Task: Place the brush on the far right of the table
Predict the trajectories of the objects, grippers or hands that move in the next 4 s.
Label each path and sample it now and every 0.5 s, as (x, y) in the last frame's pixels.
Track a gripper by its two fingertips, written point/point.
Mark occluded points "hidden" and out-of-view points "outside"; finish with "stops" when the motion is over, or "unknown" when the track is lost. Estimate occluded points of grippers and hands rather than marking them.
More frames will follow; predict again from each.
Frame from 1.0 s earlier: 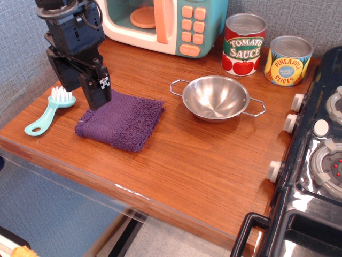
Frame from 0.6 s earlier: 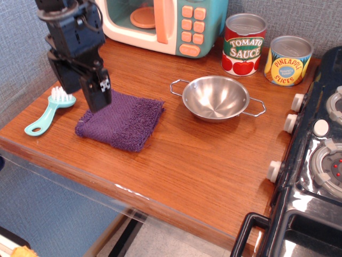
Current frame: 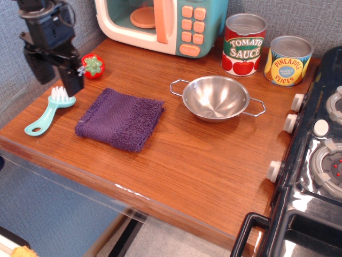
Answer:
teal brush with white bristles: (51, 110) (51, 110) (51, 110) (50, 106) (81, 103) (145, 108) (194, 144) (211, 169) (209, 180)
black robot gripper: (46, 82)/(74, 95) (26, 106)/(60, 114) (22, 118)/(56, 124) (39, 115)/(54, 118) (69, 111)/(82, 115) (129, 116)/(141, 123) (178, 153)/(192, 161) (190, 166)/(212, 179) (180, 157)/(214, 177)

